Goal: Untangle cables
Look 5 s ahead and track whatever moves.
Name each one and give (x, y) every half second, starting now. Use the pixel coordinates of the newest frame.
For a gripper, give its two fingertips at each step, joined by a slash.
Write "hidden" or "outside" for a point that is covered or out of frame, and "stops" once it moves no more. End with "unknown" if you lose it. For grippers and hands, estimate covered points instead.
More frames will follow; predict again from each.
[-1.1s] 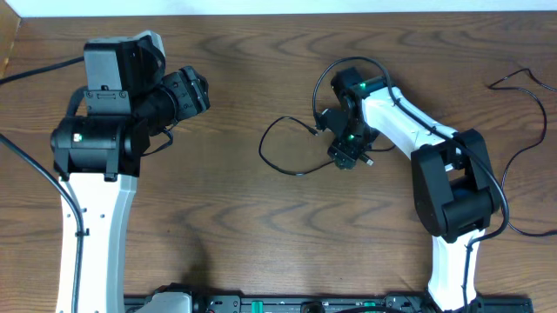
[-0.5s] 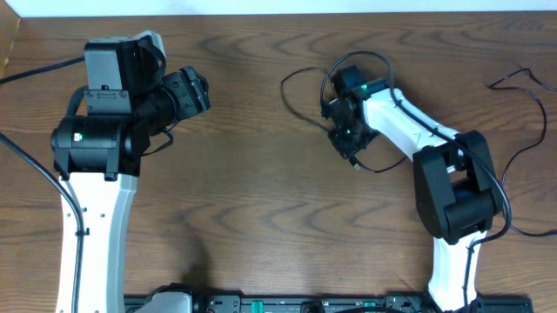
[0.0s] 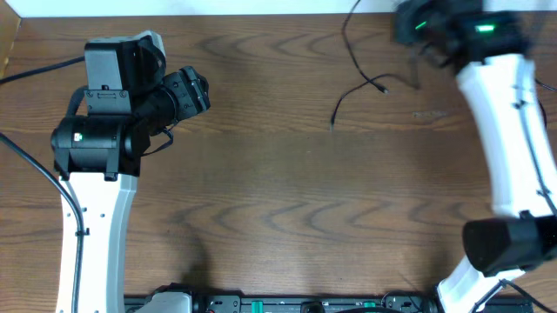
black USB cable: (378, 63) (396, 82) (396, 82) (396, 82) (396, 82) (392, 80) (431, 55) (527, 139) (529, 148) stops
robot's right gripper: (415, 6)/(415, 6) outside (436, 27)/(472, 37) (384, 69)/(408, 80) (377, 88)/(391, 94) (385, 96)/(385, 96) outside outside outside (514, 58)/outside (501, 117)/outside

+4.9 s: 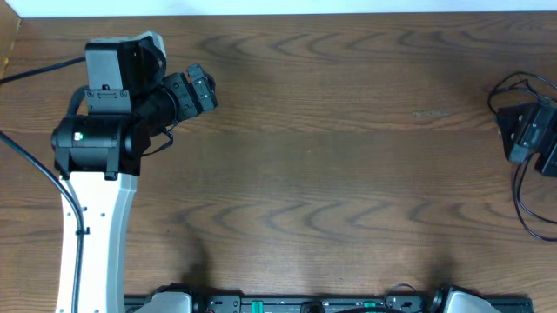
robot's left gripper: (167, 98)/(212, 82) (167, 98)/(212, 82) (167, 98)/(212, 82) (167, 98)/(212, 82) (167, 98)/(212, 82) (167, 98)/(212, 82) (167, 99)/(212, 83) (155, 123)/(202, 109) (146, 165)/(193, 156) (149, 173)/(193, 166) (152, 182)/(194, 173)
robot's right gripper: (500, 113)/outside (485, 129)/(555, 131) (460, 131)/(527, 126) (431, 153)/(488, 148) (426, 168)/(477, 167) (420, 174)/(469, 174) stops

